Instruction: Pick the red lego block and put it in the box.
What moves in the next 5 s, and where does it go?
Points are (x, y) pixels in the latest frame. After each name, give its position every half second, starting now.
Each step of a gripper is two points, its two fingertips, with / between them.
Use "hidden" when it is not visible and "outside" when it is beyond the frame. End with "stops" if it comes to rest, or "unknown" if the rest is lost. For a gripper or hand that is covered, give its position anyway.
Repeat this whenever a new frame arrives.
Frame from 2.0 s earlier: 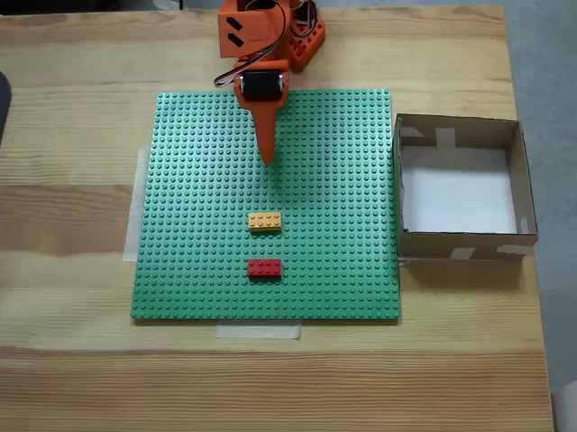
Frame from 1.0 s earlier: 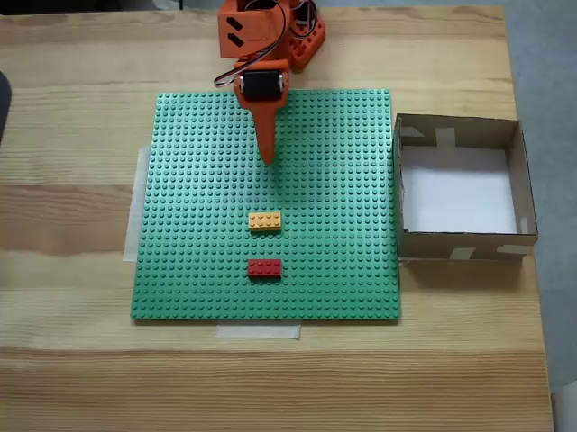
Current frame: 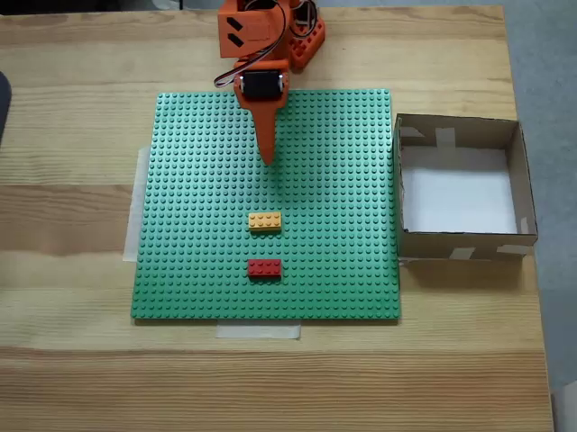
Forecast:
gripper: (268, 169)/(268, 169) (268, 169)/(268, 169) (268, 169)/(268, 169) (268, 169)/(268, 169) (268, 169)/(268, 169) (268, 169)/(268, 169) (268, 169)/(268, 169) (268, 169)/(268, 169) (267, 164)/(267, 164) (262, 152)/(262, 152) (249, 179)/(248, 188)

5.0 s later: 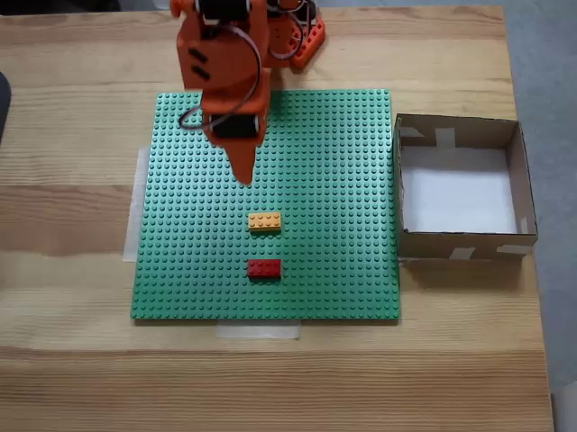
red lego block: (264, 268) (264, 268) (264, 268) (264, 268) (264, 268) (262, 263) (252, 237) (312, 176) (408, 121) (459, 126) (475, 155)
gripper: (249, 179)/(248, 188) (253, 236)/(251, 265) (265, 251)/(264, 283) (266, 261)/(265, 293) (270, 265)/(270, 297) (267, 264)/(266, 274) (256, 253)/(256, 263) (303, 163)/(306, 170) (424, 117)/(433, 120) (467, 126)/(477, 129) (479, 156)/(489, 160)

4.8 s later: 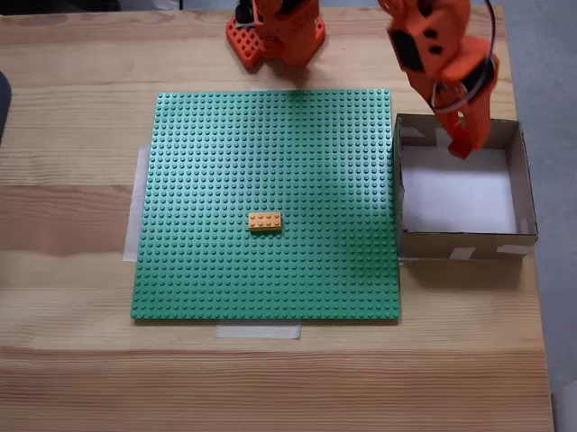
red lego block: (467, 142) (487, 175) (471, 192) (460, 200) (458, 203) stops
gripper: (469, 144)/(479, 148) (491, 175)/(501, 180) (476, 193)/(486, 199) (462, 202)/(471, 208) (461, 204)/(474, 213) (460, 199)/(478, 212) (494, 180)/(509, 186) (492, 129)/(498, 129) (383, 125)/(383, 125) (296, 129)/(296, 129) (268, 115)/(268, 115)

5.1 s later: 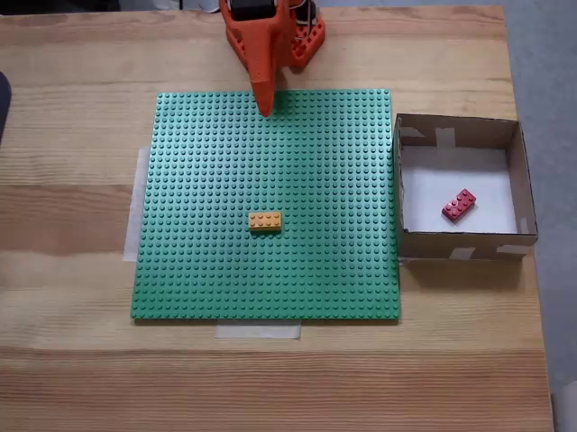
gripper: (265, 115)/(265, 115) (258, 140)/(258, 140) (256, 168)/(256, 168) stops

